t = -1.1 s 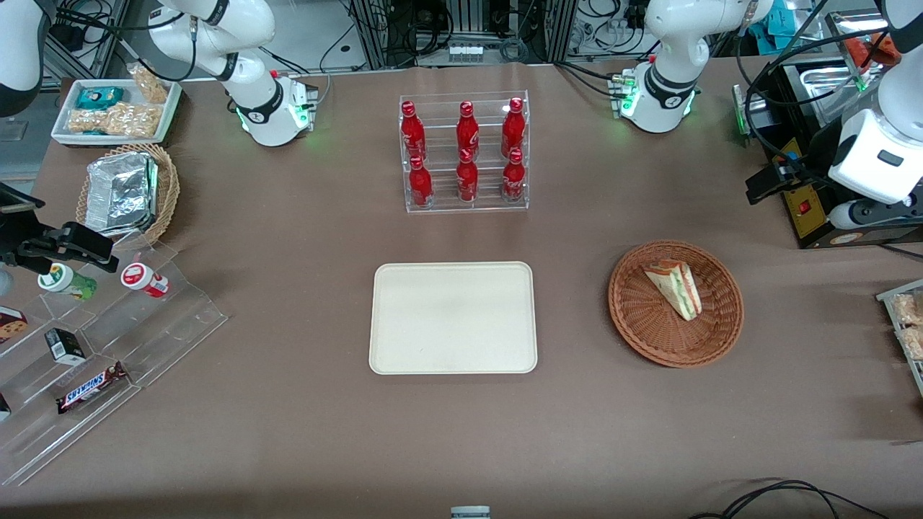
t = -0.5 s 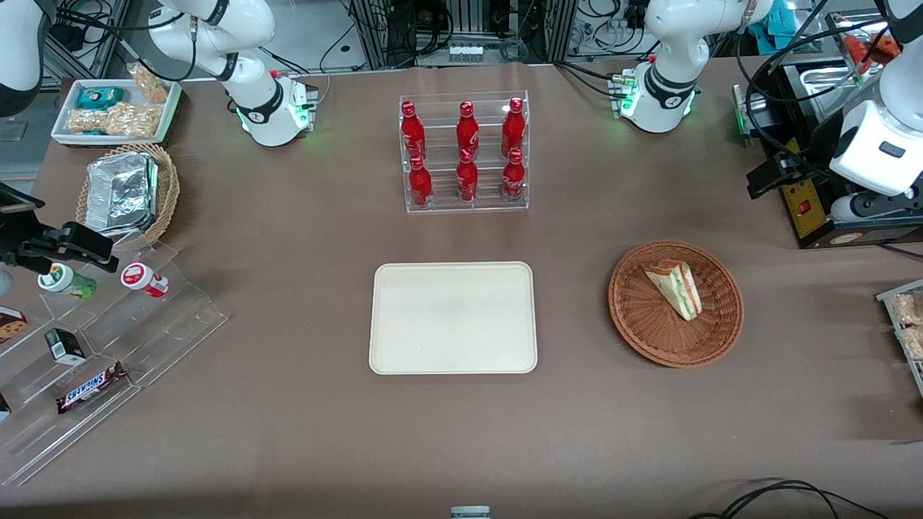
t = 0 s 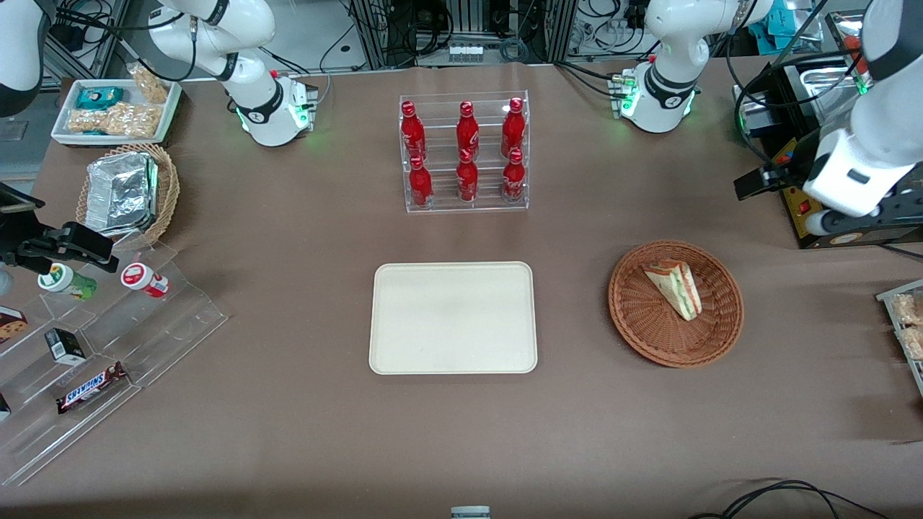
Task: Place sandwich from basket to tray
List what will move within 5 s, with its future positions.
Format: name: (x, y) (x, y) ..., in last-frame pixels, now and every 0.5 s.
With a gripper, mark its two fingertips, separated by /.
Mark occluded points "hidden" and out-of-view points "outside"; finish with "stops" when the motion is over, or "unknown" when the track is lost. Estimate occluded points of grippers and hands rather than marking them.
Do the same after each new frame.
wedge sandwich: (675, 288) (675, 288) (675, 288) (675, 288) (675, 288) (663, 282) (651, 276) hidden (486, 280) (462, 298) (459, 302)
gripper: (741, 194)/(796, 179) (706, 209)/(757, 196) (690, 273)/(727, 247) (685, 285)/(716, 259) (680, 293)/(709, 267) (664, 284)/(689, 263) (672, 268)/(683, 260) (580, 252)/(587, 250) (485, 261)/(491, 261) (459, 288)/(468, 289) (450, 294)/(471, 295)

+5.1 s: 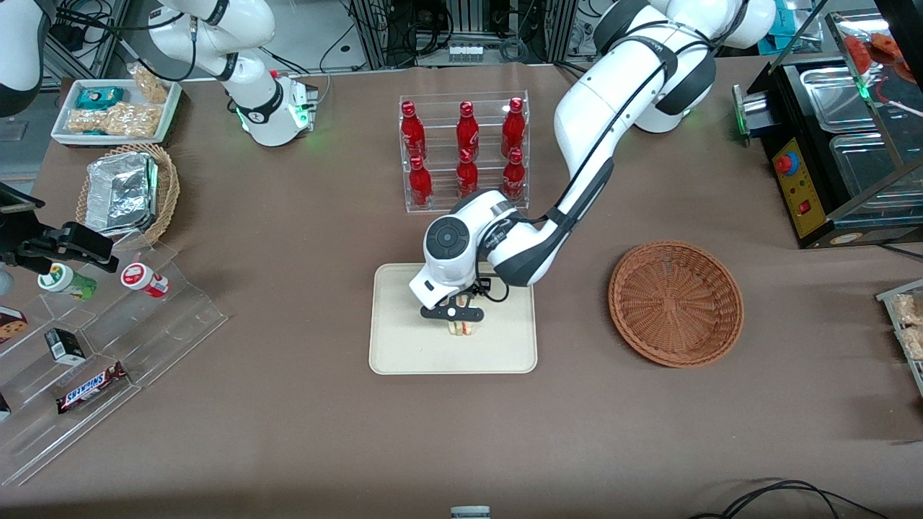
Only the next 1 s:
gripper: (448, 295)/(473, 296) (467, 279)/(508, 274) (602, 225)/(655, 217)

